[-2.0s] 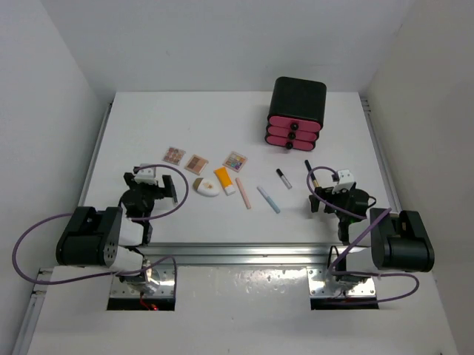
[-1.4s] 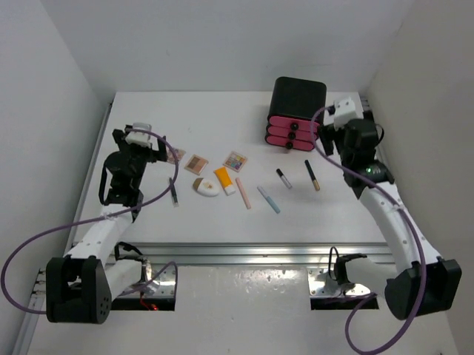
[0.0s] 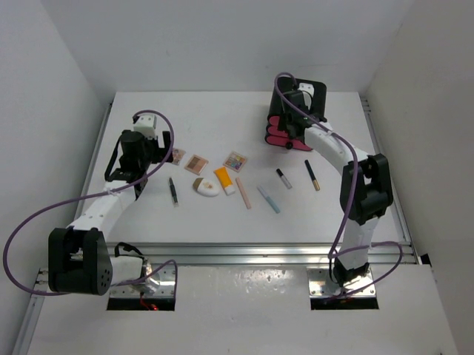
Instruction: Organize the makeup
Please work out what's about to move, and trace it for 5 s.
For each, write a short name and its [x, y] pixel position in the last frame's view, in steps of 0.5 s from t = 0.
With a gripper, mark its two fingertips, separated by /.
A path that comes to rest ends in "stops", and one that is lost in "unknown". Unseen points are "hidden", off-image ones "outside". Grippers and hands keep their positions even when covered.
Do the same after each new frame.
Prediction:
pink drawer with black knob: [295, 121] [294, 127] [293, 133] [292, 138] stops
white oval bottle with gold cap: [206, 187] [206, 187] [206, 187] [206, 187] [206, 187] [206, 187] [206, 187] [206, 187] [206, 187] [208, 183] [213, 178]
robot's left gripper: [145, 144]/[171, 146] [147, 147]/[172, 149] [157, 150]/[180, 153] [160, 152]/[183, 155] [159, 157]/[179, 165] [204, 166]/[205, 190] [212, 178]/[206, 199] [207, 184]/[201, 198] [209, 186]/[201, 203] [212, 190]/[207, 202] [214, 174]/[214, 186]
robot's right gripper: [286, 125]/[299, 127] [291, 125]/[298, 126] [287, 151]/[295, 152] [275, 159]/[296, 159] [267, 181]/[288, 173] [263, 196]/[282, 184] [271, 207]/[290, 196] [274, 209]/[293, 198] [277, 206]/[297, 195] [281, 209]/[301, 198] [286, 201]/[311, 195]

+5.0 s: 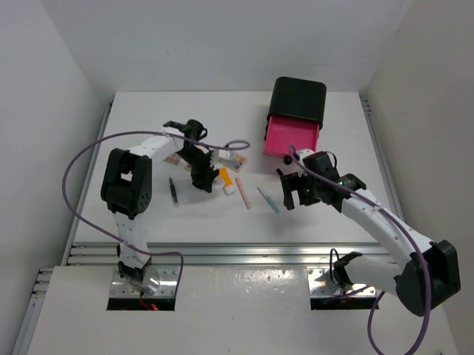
white oval bottle with gold cap: [210, 180] [271, 104] [280, 130] [281, 140] [280, 143] [280, 143] [280, 143] [280, 143] hidden [280, 143] [280, 143]
orange tube with white cap: [224, 180] [224, 180] [224, 180] [224, 180] [224, 180] [224, 180] [224, 180] [221, 179] [216, 137] [284, 137] [299, 140]
robot's left gripper: [213, 179]/[212, 191] [258, 104]/[270, 112] [277, 124]/[292, 127] [275, 121]/[296, 125] [250, 80]/[275, 90] [122, 128]/[151, 126] [120, 156]/[147, 152] [121, 158]/[148, 154] [128, 169]/[155, 166] [131, 175]/[157, 173] [132, 177]/[158, 174]
robot's right gripper: [285, 203]/[309, 196] [305, 187]/[331, 191] [310, 189]/[336, 196] [311, 193]/[339, 199] [280, 185]/[306, 179] [215, 177]/[233, 168] [218, 184]/[232, 175] [220, 180]/[222, 179] [220, 131]/[222, 130] [295, 132]/[297, 133] [294, 136]/[309, 139]

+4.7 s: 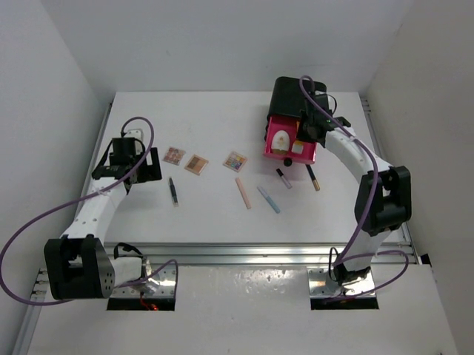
pink drawer with black knob: [292, 140] [292, 140] [292, 140] [292, 140] [292, 140] [292, 139] [292, 135] [293, 127] [295, 119] stops
white oval bottle with gold cap: [280, 143] [280, 143] [280, 143] [280, 143] [280, 143] [280, 142] [281, 138] [281, 132] hidden hidden hidden
robot's right gripper: [299, 137]/[301, 137] [293, 136]/[310, 138] [299, 132]/[299, 132] [289, 148]/[305, 147] [281, 167]/[296, 168] [284, 166]/[292, 167] [284, 161]/[292, 162] [287, 145]/[295, 145] [289, 127]/[296, 128] [284, 127]/[297, 130] [284, 132]/[297, 135]

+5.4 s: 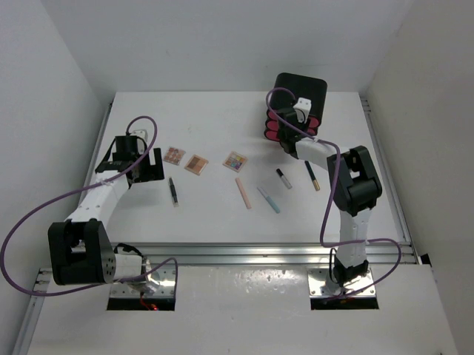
pink drawer with black knob: [292, 127] [292, 127] [291, 132] [290, 138] [289, 143] stops
brown nine-pan eyeshadow palette: [174, 155] [174, 155] [174, 155] [174, 155] [174, 155] [174, 155] [173, 154] [175, 151] hidden hidden [282, 146]
robot's left gripper: [136, 177]/[161, 175] [136, 177]/[161, 175] [139, 185]/[163, 183] [144, 176]/[169, 178] [159, 152]/[180, 157] [165, 152]/[184, 157] [168, 155]/[182, 160] [180, 132]/[195, 136] [278, 117]/[294, 127] [277, 136]/[295, 141] [275, 132]/[297, 139]
robot's right gripper: [286, 131]/[298, 134] [288, 130]/[295, 132] [284, 148]/[291, 149] [275, 165]/[295, 168] [271, 179]/[292, 176] [274, 185]/[296, 182] [279, 184]/[301, 180] [300, 187]/[324, 190] [320, 191]/[344, 199] [326, 196]/[351, 205] [323, 192]/[352, 197]

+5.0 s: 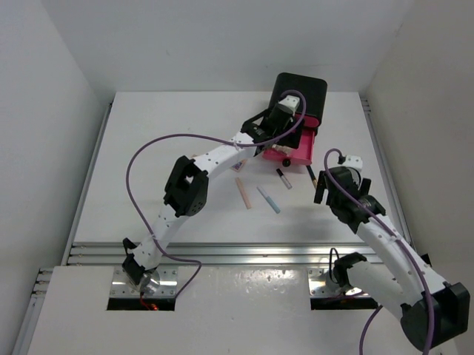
robot's left gripper: [275, 133]/[297, 139] [255, 107]/[278, 113] [150, 132]/[175, 131] [149, 158]/[173, 157] [150, 158]/[174, 156] stops
robot's right gripper: [323, 194]/[352, 199] [301, 169]/[329, 166] [227, 149]/[245, 136] [231, 168]/[247, 155] [228, 169]/[245, 156] [230, 163]/[252, 162] [229, 158]/[252, 160] [228, 150]/[250, 155] [232, 151]/[249, 153] [221, 168]/[241, 162] [224, 172]/[242, 166]

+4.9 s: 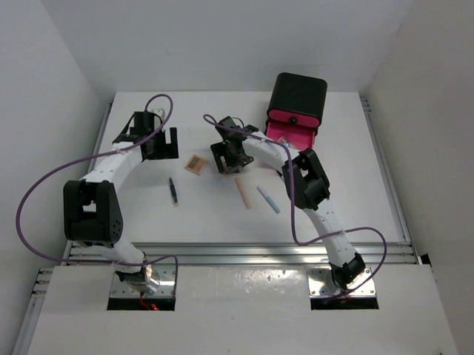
multicolour eyeshadow palette: [232, 166] [232, 165] [232, 141] [271, 142] [291, 146] [295, 151] stops
peach and tan eyeshadow palette: [196, 164] [196, 164] [196, 164] [196, 164] [196, 164] [196, 164] [196, 164] [197, 165] [207, 160] [265, 131] hidden
robot's left gripper: [153, 156]/[177, 155] [153, 157]/[176, 156] [153, 158]/[176, 158] [157, 161]/[180, 161] [162, 160]/[184, 164] [176, 158]/[196, 166] [186, 160]/[205, 169] [191, 161]/[207, 166] [200, 155]/[214, 162] [272, 123]/[276, 141] [284, 136]/[281, 153]
robot's right gripper: [223, 173]/[242, 166] [225, 171]/[240, 166] [223, 146]/[240, 141] [281, 132]/[299, 133] [284, 142]/[302, 145] [285, 143]/[307, 146] [283, 138]/[306, 140] [287, 137]/[312, 140] [296, 136]/[322, 139] [309, 147]/[334, 152] [315, 149]/[340, 154]

